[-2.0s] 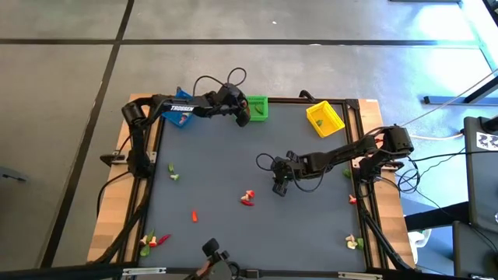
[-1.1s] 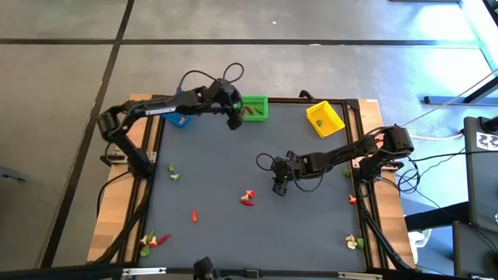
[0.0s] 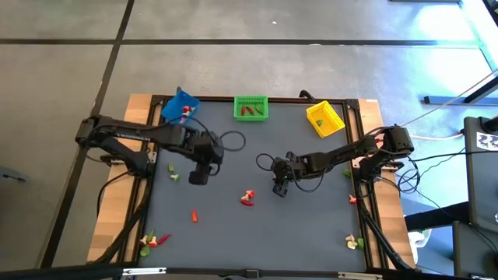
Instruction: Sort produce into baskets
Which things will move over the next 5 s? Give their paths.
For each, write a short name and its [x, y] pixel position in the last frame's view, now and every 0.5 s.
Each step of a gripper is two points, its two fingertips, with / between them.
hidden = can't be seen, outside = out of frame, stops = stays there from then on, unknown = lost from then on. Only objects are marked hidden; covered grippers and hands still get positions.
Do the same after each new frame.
orange-red toy pepper: [195, 216] [195, 216] hidden hidden hidden hidden hidden hidden hidden [245, 113] [247, 110]
robot's left gripper: [215, 159]/[213, 169] [205, 183]/[199, 191] [198, 202]/[190, 209] [198, 214]/[189, 220] [196, 217]/[191, 220] [196, 216]/[194, 218] [207, 204]/[205, 205] [224, 176]/[223, 178] [240, 142]/[240, 144] [248, 110]/[248, 112] [248, 110]/[249, 112]
robot's right gripper: [273, 179]/[276, 173] [273, 179]/[276, 172] [270, 179]/[273, 172] [270, 178]/[273, 171] [270, 178]/[273, 171] [270, 178]/[273, 171] [270, 178]/[273, 171] [270, 178]/[273, 171] [270, 178]/[273, 171] [265, 176]/[268, 170] [263, 175]/[266, 168]

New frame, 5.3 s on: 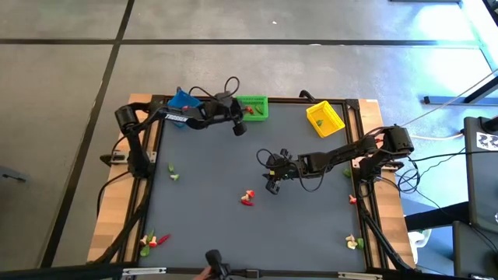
robot's left gripper: [248, 109]/[249, 111] [246, 107]/[249, 111] [246, 102]/[249, 109] [235, 115]/[237, 123] [207, 140]/[208, 148] [190, 153]/[192, 161] [180, 164]/[183, 171] [177, 170]/[179, 177] [176, 172]/[178, 180] stops

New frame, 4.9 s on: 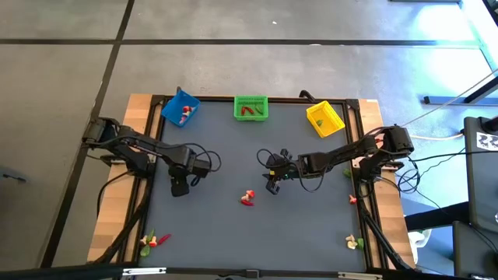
robot's left gripper: [176, 174]/[177, 181] [176, 175]/[177, 182] [175, 177]/[175, 180] [184, 178]/[185, 180] [191, 167]/[191, 170] [193, 141]/[194, 143] [190, 116]/[191, 118] [182, 101]/[184, 102] [177, 99]/[182, 104] [181, 107]/[186, 113] [187, 116]/[191, 124]

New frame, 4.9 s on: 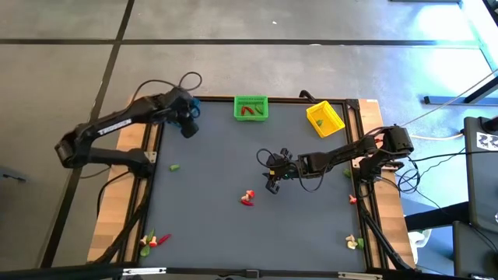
green leafy toy vegetable: [175, 167] [175, 167] [175, 167] hidden hidden hidden [163, 130] hidden hidden hidden hidden
robot's left gripper: [187, 112]/[192, 119] [182, 142]/[186, 150] [182, 161]/[185, 170] [173, 169]/[175, 177] [174, 169]/[176, 177] [174, 168]/[176, 174] [180, 167]/[181, 169] [171, 160]/[174, 167] [174, 140]/[179, 149] [167, 129]/[173, 136] [161, 126]/[168, 132]

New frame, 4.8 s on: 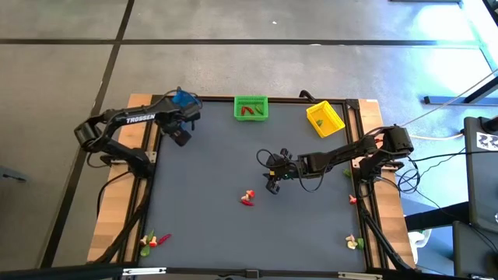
green leafy toy vegetable: hidden hidden hidden hidden hidden hidden hidden hidden hidden [234, 146] [246, 153]
robot's left gripper: [164, 126]/[171, 132] [159, 127]/[166, 133] [162, 130]/[169, 136] [161, 128]/[168, 133] [161, 127]/[167, 132] [164, 128]/[165, 130] [166, 127]/[168, 129] [181, 128]/[182, 130] [212, 137]/[213, 139] [230, 144]/[230, 147] [246, 154]/[246, 157]
robot's right gripper: [263, 175]/[266, 168] [263, 174]/[266, 168] [263, 174]/[266, 168] [263, 174]/[266, 168] [263, 175]/[266, 168] [263, 175]/[266, 168] [263, 175]/[266, 168] [263, 175]/[266, 168] [263, 173]/[266, 166] [251, 168]/[254, 162] [244, 166]/[247, 154]

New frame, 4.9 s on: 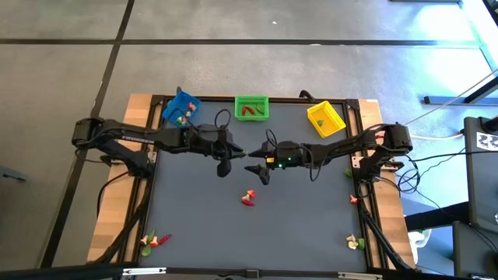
green leafy toy vegetable: [245, 152] [249, 155] [249, 155] [258, 155] [280, 136] hidden hidden hidden [325, 131] hidden [325, 131]
robot's right gripper: [245, 167]/[248, 155] [243, 164]/[244, 156] [244, 161]/[244, 160] [255, 157]/[255, 156] [286, 135]/[287, 134] [312, 118]/[313, 118] [320, 118]/[321, 117] [319, 122]/[324, 118] [291, 127]/[295, 122] [265, 166]/[266, 155] [255, 191]/[254, 181]

